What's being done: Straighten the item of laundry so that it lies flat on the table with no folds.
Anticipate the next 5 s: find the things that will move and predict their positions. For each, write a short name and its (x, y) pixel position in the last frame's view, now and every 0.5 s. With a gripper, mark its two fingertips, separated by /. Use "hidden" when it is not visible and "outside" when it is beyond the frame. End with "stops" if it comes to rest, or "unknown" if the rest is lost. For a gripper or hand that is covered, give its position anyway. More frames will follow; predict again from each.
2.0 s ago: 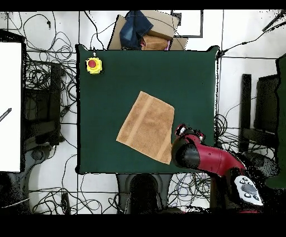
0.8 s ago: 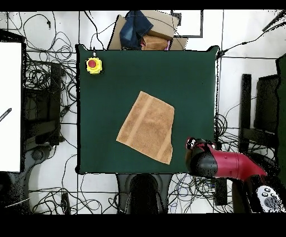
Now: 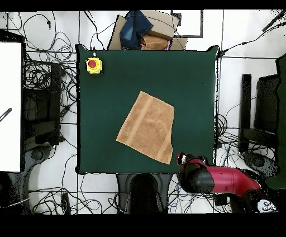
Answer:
red robot gripper: (182, 153)/(193, 155) (168, 156)/(180, 157) (161, 164)/(172, 164) (162, 166)/(173, 167) (167, 167)/(177, 168) (170, 165)/(180, 167) (173, 157)/(183, 159) (173, 151)/(183, 152) (171, 147)/(181, 148) (170, 140)/(180, 142) (169, 135)/(178, 136)

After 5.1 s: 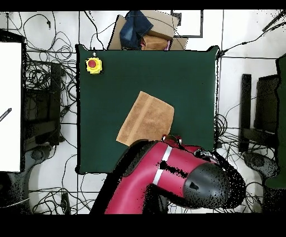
red robot gripper: (168, 134)/(177, 135) (168, 133)/(177, 135) (168, 133)/(177, 135) (166, 134)/(175, 137) (166, 138)/(175, 141) (165, 139)/(174, 142) (159, 137)/(168, 141) (157, 136)/(166, 139) (157, 134)/(166, 137) (158, 133)/(167, 136) (159, 131)/(168, 134)

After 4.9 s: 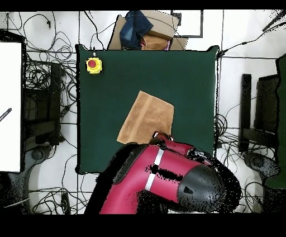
red robot gripper: (159, 131)/(168, 135) (161, 129)/(169, 132) (161, 127)/(169, 130) (159, 126)/(168, 129) (150, 120)/(159, 123) (147, 117)/(155, 121) (147, 117)/(155, 121) (147, 117)/(155, 121) (146, 116)/(154, 122) stops

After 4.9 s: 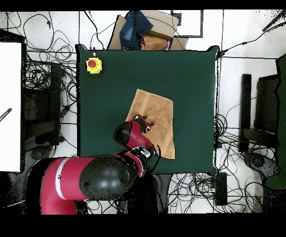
tan towel: (150, 124) (148, 123) (144, 120) stops
red robot gripper: (146, 116)/(153, 123) (143, 116)/(149, 123) (136, 112)/(141, 120) (126, 110)/(131, 119) (127, 117)/(133, 125) (142, 132)/(148, 140) (153, 143)/(160, 150) (174, 153)/(179, 161) (193, 162)/(198, 170) (197, 158)/(201, 167) (190, 150)/(193, 160)

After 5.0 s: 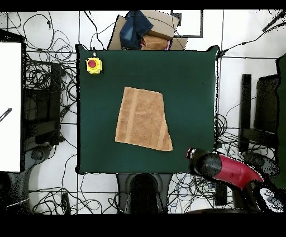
red robot gripper: (190, 150)/(193, 160) (185, 150)/(188, 159) (181, 150)/(184, 159) (177, 149)/(179, 159) (179, 147)/(181, 156) (182, 147)/(184, 156) (185, 147)/(187, 156) (183, 147)/(186, 157) (181, 147)/(183, 157) (176, 147)/(179, 156) (169, 147)/(172, 156)

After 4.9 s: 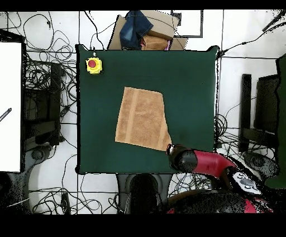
red robot gripper: (170, 146)/(173, 156) (163, 149)/(168, 157) (158, 150)/(164, 158) (158, 154)/(165, 161) (162, 155)/(168, 163) (170, 161)/(176, 169) (179, 170)/(184, 178) (186, 182)/(191, 191) (190, 169)/(193, 178) (191, 152)/(193, 162) (183, 128)/(184, 137)

